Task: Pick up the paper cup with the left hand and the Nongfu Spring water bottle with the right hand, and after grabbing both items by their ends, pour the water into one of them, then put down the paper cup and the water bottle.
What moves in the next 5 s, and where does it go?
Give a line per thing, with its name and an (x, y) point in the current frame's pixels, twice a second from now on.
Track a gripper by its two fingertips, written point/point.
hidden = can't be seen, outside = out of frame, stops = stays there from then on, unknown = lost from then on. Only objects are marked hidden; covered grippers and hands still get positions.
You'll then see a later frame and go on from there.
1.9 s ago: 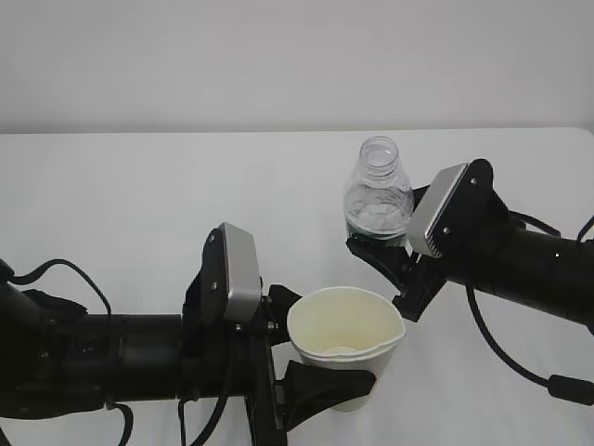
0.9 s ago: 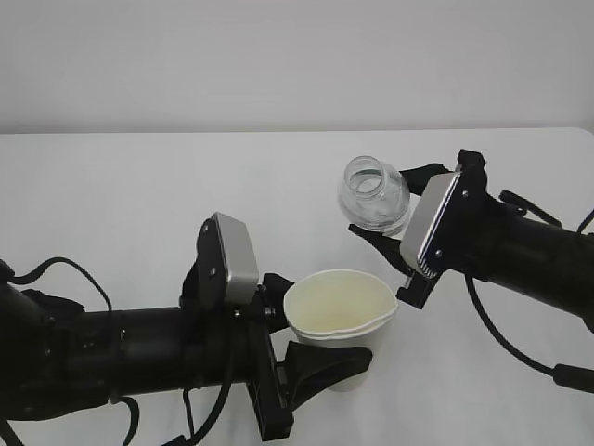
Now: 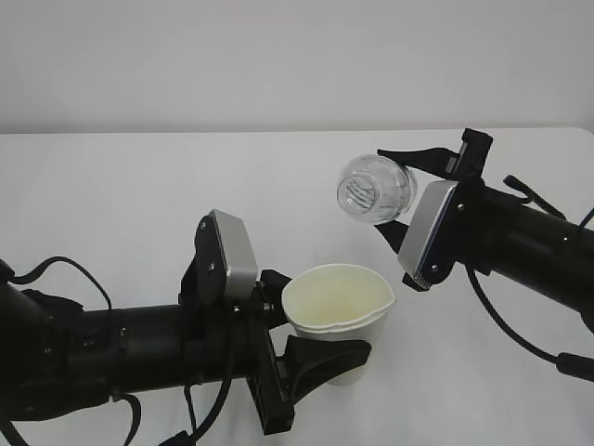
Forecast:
white paper cup: (339, 321) (339, 321) (339, 321) (338, 319) (337, 317) (336, 315) (335, 313) stops
clear water bottle with green label: (380, 188) (381, 187) (381, 186) (381, 186) (382, 186) (382, 184) (382, 183) (382, 182) (383, 182) (383, 177) (383, 175)
robot's left gripper: (341, 309)/(362, 349) (341, 308)/(362, 350) (341, 308)/(362, 350) (341, 308)/(362, 349) (337, 299)/(359, 338) (337, 299)/(359, 338) (337, 299)/(359, 338) (337, 298)/(358, 336) (335, 296)/(357, 333) stops
robot's right gripper: (364, 202)/(383, 157) (367, 198)/(383, 153) (371, 195)/(385, 150) (372, 193)/(384, 149) (375, 191)/(386, 148) (376, 190)/(386, 146) (378, 186)/(388, 143) (379, 185)/(387, 142) (379, 185)/(387, 142) (380, 178)/(388, 135) (379, 175)/(387, 132)

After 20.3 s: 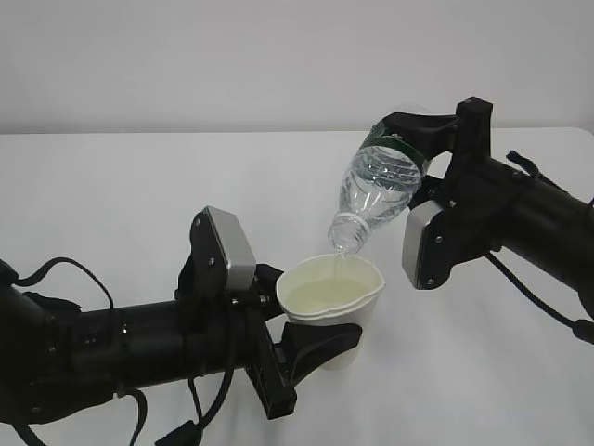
clear water bottle with green label: (387, 166) (387, 166) (387, 166) (388, 164) (396, 158) (413, 145) (430, 133) (453, 121) (480, 125) (483, 152) (474, 178)
robot's right gripper: (389, 162)/(393, 121) (389, 162)/(393, 121) (389, 162)/(393, 121) (388, 163)/(395, 121) (384, 164)/(396, 120) (382, 163)/(405, 119) (396, 162)/(428, 124) (420, 149)/(460, 124) (452, 150)/(496, 137) (451, 186)/(493, 175) (443, 203)/(483, 195)

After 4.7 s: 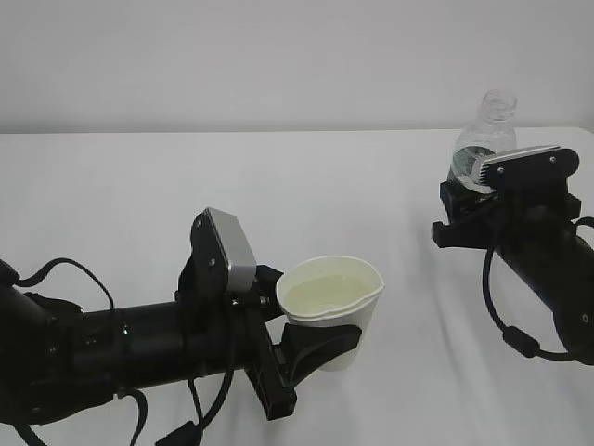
white paper cup: (330, 311) (330, 311) (330, 311) (330, 311) (330, 310) (329, 308) (322, 295) (299, 271) (265, 245) (227, 220) (192, 204)
clear water bottle with green label: (477, 168) (472, 185) (467, 196) (469, 200) stops
robot's left gripper: (332, 298)/(353, 332) (332, 298)/(353, 332) (332, 298)/(353, 332) (332, 298)/(353, 332) (331, 297)/(353, 331) (331, 297)/(353, 331) (324, 285)/(347, 316) (303, 259)/(329, 283) (272, 237)/(299, 255) (229, 216)/(256, 229) (184, 200)/(211, 209)
robot's right gripper: (448, 194)/(488, 184) (442, 209)/(481, 202) (437, 219)/(475, 214) (439, 225)/(476, 220) (436, 225)/(479, 220) stops

